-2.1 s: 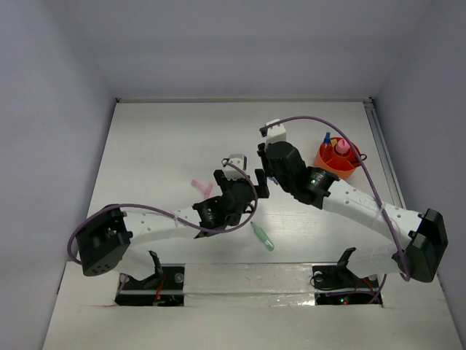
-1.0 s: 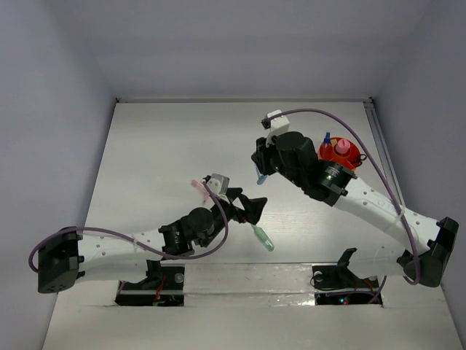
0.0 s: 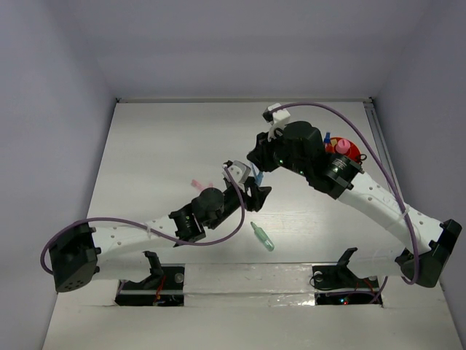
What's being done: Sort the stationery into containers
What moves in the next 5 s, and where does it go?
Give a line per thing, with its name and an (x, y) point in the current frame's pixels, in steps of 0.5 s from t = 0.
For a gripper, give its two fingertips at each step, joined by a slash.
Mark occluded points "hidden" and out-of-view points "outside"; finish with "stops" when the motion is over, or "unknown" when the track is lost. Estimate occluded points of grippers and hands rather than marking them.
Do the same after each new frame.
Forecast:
blue highlighter: (258, 175) (259, 174) (259, 172) (259, 167) (258, 165) (257, 166) (260, 167) (268, 161) hidden hidden hidden
robot's left gripper: (258, 178)/(270, 186) (262, 180)/(268, 184) (262, 181)/(265, 182) (263, 176)/(266, 177) (260, 171)/(263, 172) (259, 173)/(262, 174) (257, 174)/(260, 176) (251, 174)/(265, 182) (240, 181)/(262, 196) (228, 181)/(250, 194) (228, 181)/(251, 194)
robot's right gripper: (247, 155)/(252, 153) (250, 153)/(254, 150) (252, 151)/(256, 149) (253, 147)/(258, 145) (254, 154)/(258, 152) (253, 159)/(257, 157) (254, 162)/(259, 160) (269, 146)/(274, 146) (344, 139)/(349, 142) (356, 146)/(360, 150) (354, 148)/(358, 151)

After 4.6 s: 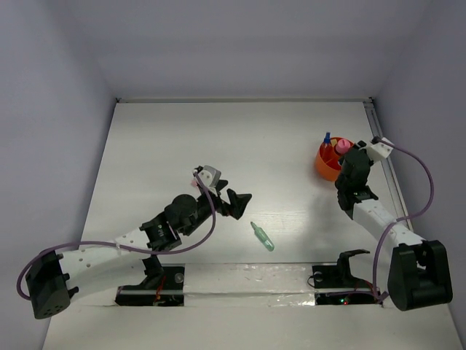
green highlighter: (263, 237) (263, 237) (263, 237) (263, 237) (263, 237) (263, 237) (261, 237) (257, 238) (255, 238) (255, 238) (251, 232)
robot's left gripper: (228, 181)/(251, 194) (228, 181)/(250, 194) (227, 181)/(250, 193) (224, 179)/(247, 189) (219, 177)/(243, 182) (217, 181)/(240, 183) (213, 185)/(236, 185) (212, 183)/(236, 182) (220, 190)/(239, 192) (217, 188)/(236, 190) (211, 185)/(230, 187)
robot's right gripper: (356, 147)/(360, 150) (354, 147)/(358, 151) (350, 145)/(359, 152) (314, 148)/(321, 150) (259, 230)/(279, 221) (265, 250)/(287, 240) (265, 249)/(282, 240) (270, 242)/(271, 241) (258, 224)/(261, 222) (254, 246)/(268, 232) (259, 242)/(264, 238)

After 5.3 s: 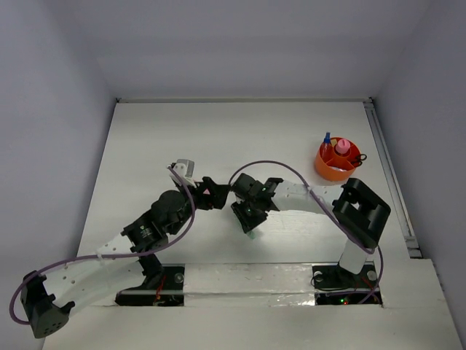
green highlighter: (247, 225) (244, 220) (243, 219) hidden (242, 215) (239, 207) (239, 205) (240, 202) stops
robot's left gripper: (210, 183)/(229, 186) (211, 191)/(229, 193) (212, 194)/(230, 195) (208, 192)/(225, 192) (217, 194)/(231, 195) (225, 192)/(233, 191) (231, 189)/(233, 189) (231, 184)/(235, 185) (214, 180)/(222, 181) (224, 188)/(235, 189) (233, 186)/(240, 186)
robot's right gripper: (244, 232)/(251, 228) (243, 227)/(258, 218) (244, 231)/(256, 222) (249, 228)/(253, 225) (244, 217)/(249, 214) (243, 214)/(247, 211) (242, 215)/(247, 212) (243, 214)/(248, 211) (250, 209)/(255, 206) (246, 207)/(250, 204) (246, 212)/(250, 209)

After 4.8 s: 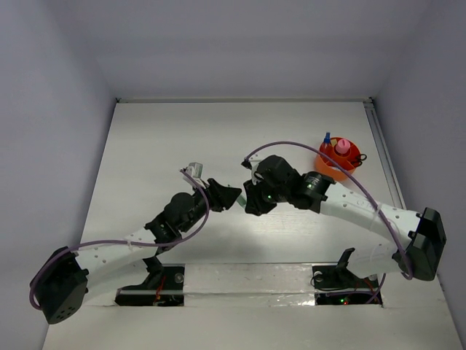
green highlighter: (240, 198) (241, 200) (242, 199) (245, 191) (242, 191) (243, 196) (243, 198) (247, 201) (246, 188) stops
robot's left gripper: (233, 188)/(240, 188) (234, 185)/(244, 186) (237, 185)/(246, 187) (224, 183)/(233, 184) (234, 184)/(241, 185) (239, 181)/(241, 182) (239, 184)/(241, 184) (236, 182)/(244, 188) (222, 185)/(234, 194) (231, 191)/(240, 200) (238, 186)/(243, 190)
robot's right gripper: (246, 211)/(250, 208) (246, 215)/(250, 212) (246, 215)/(250, 212) (249, 207)/(254, 204) (247, 207)/(251, 204) (247, 211)/(251, 208) (250, 211)/(254, 208) (257, 208)/(261, 204) (259, 197)/(263, 194) (255, 190)/(259, 188) (254, 196)/(258, 193)

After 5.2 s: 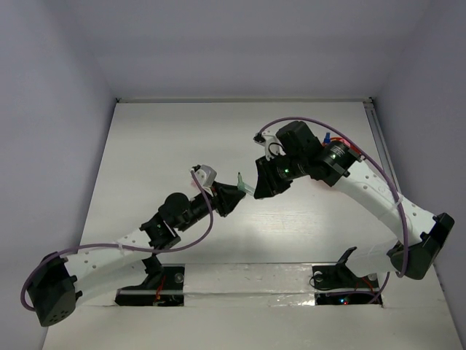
green highlighter: (244, 186) (245, 185) (246, 184) (248, 184) (247, 184) (246, 187) (244, 189) (242, 191) (243, 192) (258, 168) (315, 147)
robot's left gripper: (241, 188)/(245, 190) (242, 188)/(245, 191) (244, 187)/(246, 189) (248, 192)/(251, 194) (250, 193)/(252, 195) (247, 194)/(249, 195) (246, 193)/(248, 195) (242, 193)/(245, 195) (240, 196)/(242, 198) (242, 186)/(260, 198) (233, 186)/(253, 200)
robot's right gripper: (254, 196)/(258, 193) (254, 196)/(258, 193) (257, 188)/(261, 185) (251, 167)/(256, 164) (244, 162)/(249, 160) (243, 170)/(248, 168) (241, 179)/(245, 177) (238, 182)/(242, 180) (236, 184)/(240, 183) (251, 153)/(256, 152) (328, 125)/(333, 127)

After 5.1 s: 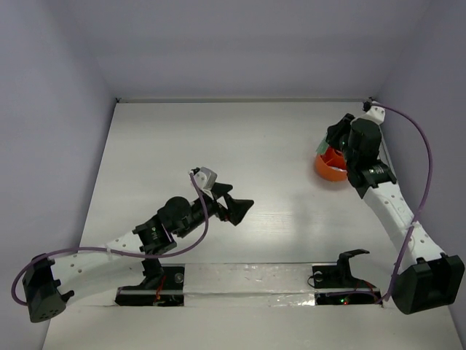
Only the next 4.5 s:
green highlighter: (323, 145) (338, 166) (338, 169) hidden hidden hidden hidden hidden (339, 167) (339, 167)
robot's left gripper: (232, 186)/(253, 200) (223, 187)/(245, 200) (224, 188)/(246, 201) (225, 189)/(247, 201) (224, 188)/(246, 200) (223, 186)/(245, 197) (215, 170)/(239, 175) (206, 151)/(229, 157) (203, 159)/(227, 166) (194, 160)/(217, 168)
robot's right gripper: (332, 127)/(337, 129) (351, 151)/(356, 155) (357, 144)/(362, 148) (356, 148)/(360, 151) (352, 147)/(361, 154) (340, 141)/(352, 148) (258, 174)/(270, 173) (210, 167)/(220, 160) (189, 197)/(197, 186) (192, 188)/(193, 187)

